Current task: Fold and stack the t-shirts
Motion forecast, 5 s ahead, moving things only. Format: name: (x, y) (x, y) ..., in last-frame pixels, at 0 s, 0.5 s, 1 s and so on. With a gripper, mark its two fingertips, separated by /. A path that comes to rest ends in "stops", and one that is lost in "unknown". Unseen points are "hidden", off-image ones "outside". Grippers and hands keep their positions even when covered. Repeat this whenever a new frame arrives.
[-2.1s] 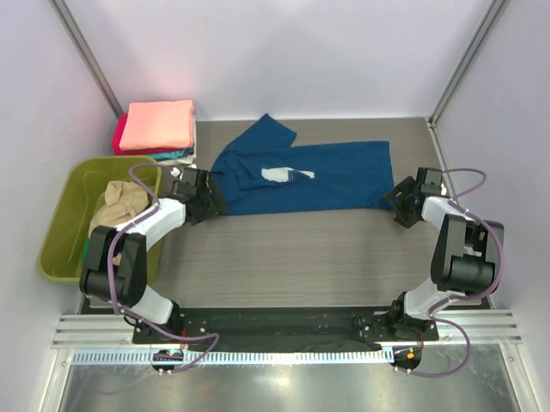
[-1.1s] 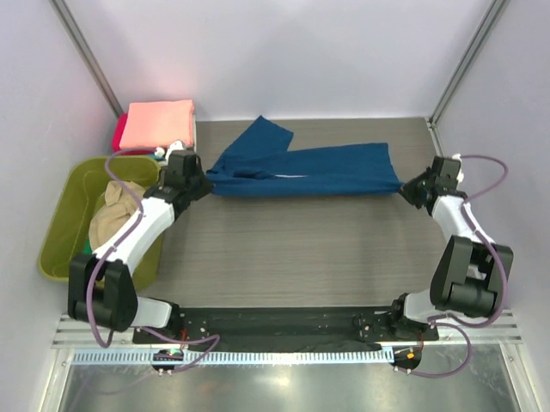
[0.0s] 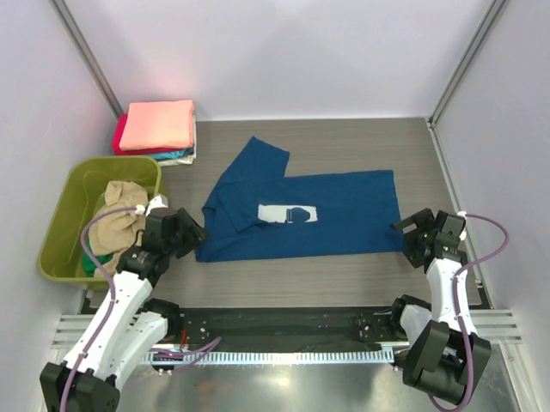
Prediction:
robot's left gripper: (195, 242)/(207, 232) (216, 174)/(231, 168) (240, 138)/(253, 134) (244, 140)/(258, 136) (255, 141)/(255, 141) (242, 137)/(242, 137) (240, 136)/(240, 136) (240, 136)/(240, 136) (241, 142)/(241, 142) (239, 131)/(239, 131) (230, 162)/(230, 162)
robot's right gripper: (392, 225)/(404, 249) (387, 214)/(400, 236) (364, 216)/(381, 234) (364, 215)/(381, 232) (370, 202)/(389, 220) (387, 155)/(405, 171) (383, 161)/(396, 172) (387, 168)/(387, 169) (383, 172)/(383, 172) (387, 168)/(387, 168) (396, 182)/(396, 182)

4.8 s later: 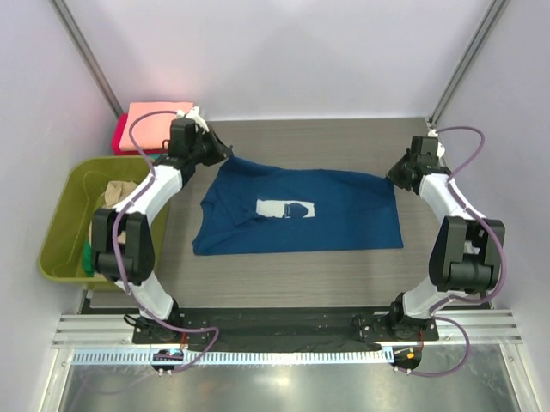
dark blue t-shirt: (296, 209) (297, 219) (297, 220) (297, 220) (295, 215) (299, 224) (302, 228) (302, 225) (307, 200) (309, 197) (309, 197)
robot's left gripper: (232, 152)/(232, 152) (223, 182)/(223, 182) (206, 230)/(214, 226) (222, 242)/(227, 239) (246, 200)/(251, 198) (272, 145)/(281, 143) (223, 200)/(233, 198) (198, 236)/(210, 234) (200, 236)/(212, 234) (202, 236)/(214, 235) (215, 238)/(226, 236)
robot's right gripper: (390, 177)/(390, 177) (397, 191)/(397, 191) (385, 183)/(402, 199) (351, 201)/(369, 211) (310, 237)/(326, 245) (294, 248)/(315, 255) (294, 194)/(320, 195) (288, 185)/(303, 184) (297, 146)/(301, 149) (290, 143)/(308, 153) (314, 156)/(341, 164)

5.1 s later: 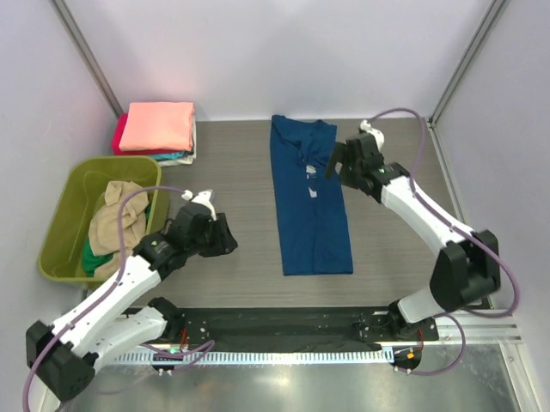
dark blue t-shirt: (309, 197) (309, 197) (309, 197) (308, 199) (304, 206) (301, 199) (301, 184) stops
robot's left gripper: (226, 245)/(238, 244) (274, 268)/(284, 268) (284, 271)/(293, 271) (288, 269)/(289, 269) (285, 277)/(285, 277) (269, 255)/(269, 255) (267, 198)/(267, 198) (270, 182)/(270, 182) (265, 170)/(271, 168) (250, 178)/(261, 173) (256, 228)/(265, 225)
robot's right gripper: (328, 173)/(355, 181) (343, 240)/(366, 252) (343, 259)/(360, 269) (348, 268)/(350, 270) (345, 274)/(345, 274) (346, 243)/(346, 243) (343, 191)/(343, 191) (341, 183)/(341, 183) (325, 160)/(341, 166) (333, 177)/(354, 185) (329, 221)/(344, 227)

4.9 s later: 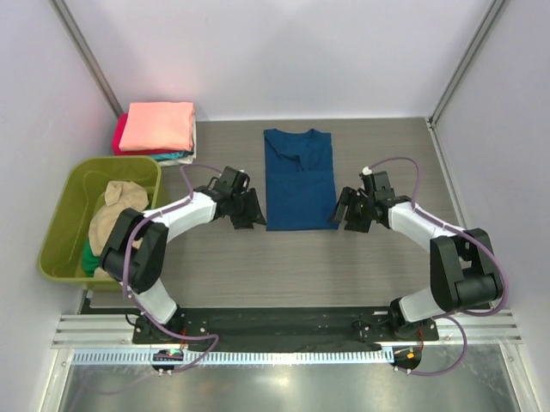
dark blue t-shirt: (301, 181) (301, 181) (301, 181) (304, 188) (315, 209) (319, 221) (320, 223) (321, 223) (321, 224) (316, 228) (307, 236)
robot's left gripper: (255, 226)/(265, 222) (263, 227)/(272, 223) (272, 233)/(275, 232) (272, 246)/(272, 246) (272, 274)/(272, 274) (264, 281)/(280, 280) (277, 278)/(290, 279) (270, 275)/(282, 275) (276, 272)/(286, 273) (279, 278)/(279, 278) (280, 291)/(280, 291)
robot's right gripper: (329, 220)/(345, 227) (328, 222)/(338, 226) (332, 225)/(334, 226) (336, 234)/(336, 234) (339, 252)/(339, 252) (341, 265)/(341, 265) (344, 271)/(344, 271) stops

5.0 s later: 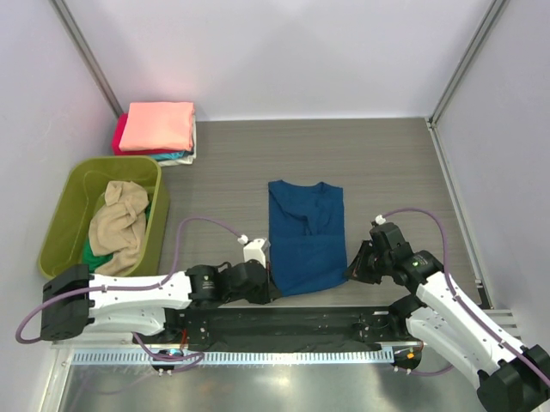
dark blue t-shirt: (307, 237) (303, 234) (299, 221) (300, 219) (301, 214) (300, 213) (300, 213) (301, 213) (300, 215) (277, 204) (232, 170)
robot's left gripper: (280, 293)/(280, 293) (278, 279)/(278, 279) (260, 230)/(260, 230) (266, 202)/(266, 202) (271, 187)/(271, 187) (250, 181)/(263, 177) (261, 193)/(272, 190) (273, 190)/(279, 188) (276, 194)/(276, 194) (253, 175)/(253, 175) (226, 139)/(226, 139)
robot's right gripper: (345, 274)/(345, 274) (345, 260)/(345, 260) (337, 218)/(337, 218) (341, 200)/(341, 200) (340, 191)/(340, 191) (338, 176)/(359, 185) (341, 200)/(363, 209) (340, 204)/(362, 212) (340, 209)/(361, 216) (336, 205)/(357, 213) (333, 204)/(352, 211)

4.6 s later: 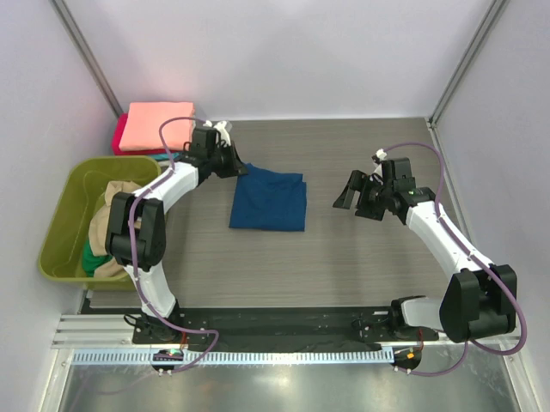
dark blue t-shirt: (269, 200) (219, 160) (195, 134) (181, 116) (173, 111) (169, 111) (167, 111) (163, 115) (161, 119) stops
robot's left gripper: (246, 171)/(246, 171) (216, 128)/(216, 128) (194, 97)/(194, 97) (169, 80)/(169, 80) (162, 79)/(162, 79) (148, 77)/(148, 77) (143, 79)/(143, 79) (134, 82)/(134, 82) (100, 93)/(121, 81) (107, 87)/(130, 68) (122, 150)/(145, 129)
robot's right gripper: (335, 205)/(355, 212) (333, 204)/(352, 211) (332, 205)/(351, 212) (331, 206)/(349, 213) (330, 206)/(348, 214) (328, 210)/(346, 217) (326, 212)/(344, 219) (322, 222)/(340, 230) (315, 229)/(334, 236) (314, 227)/(333, 232) (319, 218)/(338, 223)

